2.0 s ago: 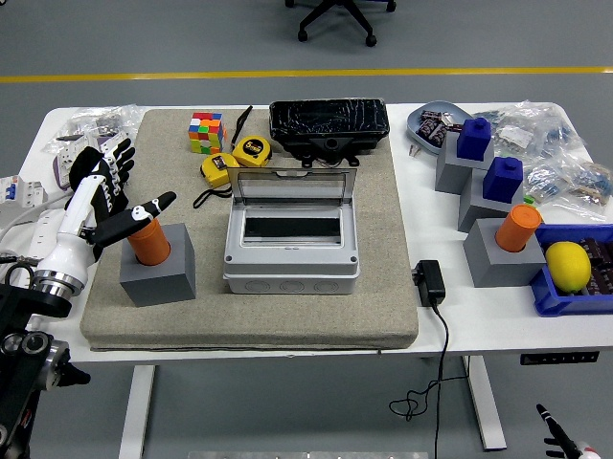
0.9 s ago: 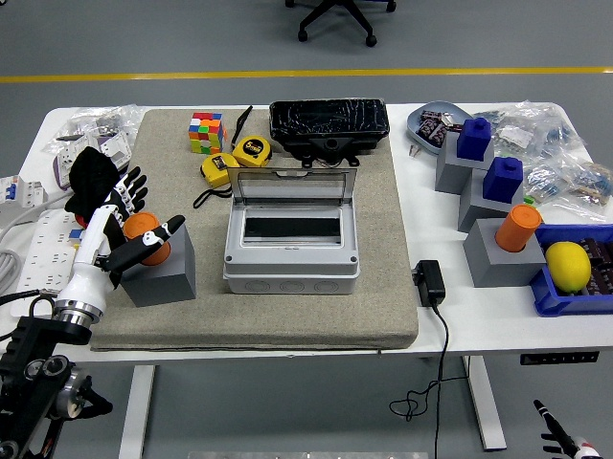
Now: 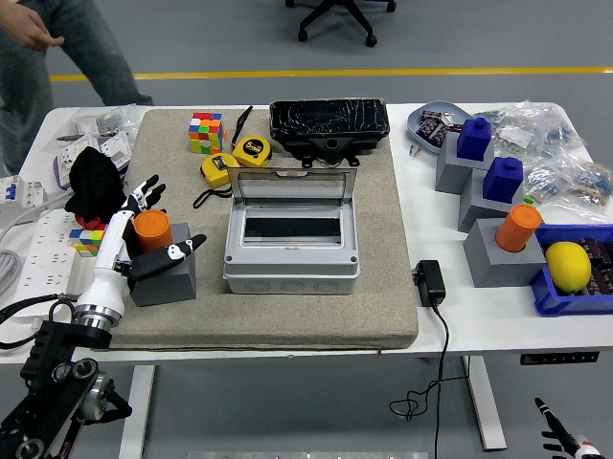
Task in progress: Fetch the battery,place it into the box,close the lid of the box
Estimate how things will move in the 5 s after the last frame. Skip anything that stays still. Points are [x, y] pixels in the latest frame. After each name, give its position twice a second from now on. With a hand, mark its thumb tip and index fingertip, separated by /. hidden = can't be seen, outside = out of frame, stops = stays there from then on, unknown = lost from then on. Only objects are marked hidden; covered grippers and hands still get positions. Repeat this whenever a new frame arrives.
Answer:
orange cylindrical battery: [155, 238] [155, 239] [153, 241] [149, 229] [190, 205] [285, 229] [299, 225] [289, 220] [288, 220] [308, 228] [314, 229]
left robot hand: [204, 237]/[156, 177] [205, 236]/[180, 206] [205, 235]/[176, 229] [203, 220]/[171, 218] [250, 211]/[216, 188] [340, 249]/[311, 197] [352, 245]/[325, 195] [347, 235]/[314, 190] [347, 236]/[314, 191] [349, 227]/[329, 174] [365, 211]/[346, 148]
human hand on the left: outside [32, 59]/[29, 78] [146, 48]/[128, 59] [219, 25]/[215, 31] [239, 23]/[237, 29] [238, 23]/[236, 31] [233, 24]/[231, 33] [229, 26]/[227, 35] stops
human hand on the right: [43, 29]/[62, 41] outside [264, 117]/[271, 134] [282, 155]/[278, 183] [286, 163]/[280, 192] stops

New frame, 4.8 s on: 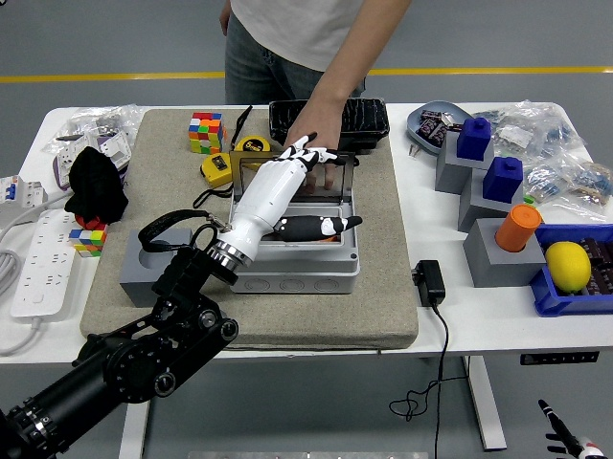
transparent box lid: [292, 177] [292, 179] [292, 180] [292, 180] [292, 191] [292, 217] [292, 224] stops
left robot hand: [360, 220]/[343, 161] [372, 197]/[350, 128] [357, 185]/[324, 128] [354, 188]/[314, 148] [363, 204]/[319, 172] [366, 244]/[324, 213] [371, 164]/[339, 140] [185, 11]/[153, 0] [21, 37]/[35, 52] [106, 105]/[117, 105] [144, 136]/[156, 131]
right robot hand: [541, 402]/[546, 436] [541, 401]/[546, 436] [541, 400]/[547, 435] [542, 400]/[548, 436] [542, 401]/[548, 436] [542, 401]/[548, 437] [541, 402]/[546, 438] [540, 402]/[546, 437] [558, 396]/[562, 429] [569, 399]/[573, 432] [571, 397]/[578, 430]
human hand on the left: [228, 27]/[226, 35] [228, 27]/[226, 35] [227, 27]/[225, 35] [228, 27]/[226, 36] [228, 27]/[226, 36] [212, 19]/[210, 28] outside outside outside outside outside
human hand on the right: [286, 159]/[281, 189] [286, 159]/[281, 189] [286, 159]/[281, 189] [286, 159]/[281, 189] [286, 158]/[281, 189] [285, 155]/[280, 188] [229, 124]/[235, 146] outside outside outside outside

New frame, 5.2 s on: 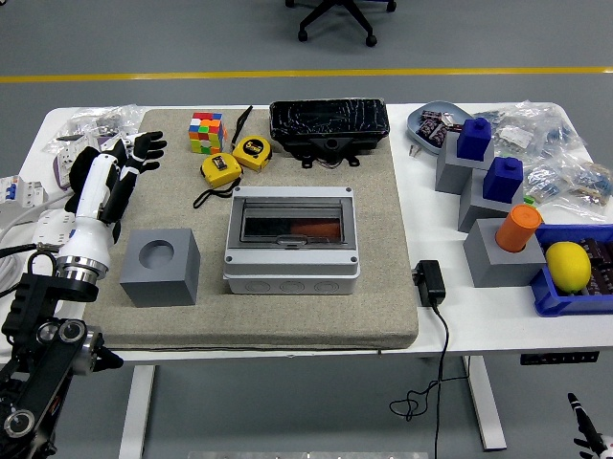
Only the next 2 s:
left robot hand: [147, 139]/[161, 134] [150, 132]/[167, 131] [159, 137]/[175, 137] [166, 144]/[179, 148] [174, 152]/[182, 157]
right robot hand: [570, 395]/[578, 428] [557, 406]/[563, 436] [583, 426]/[590, 454] [561, 438]/[571, 457] [558, 419]/[570, 451]

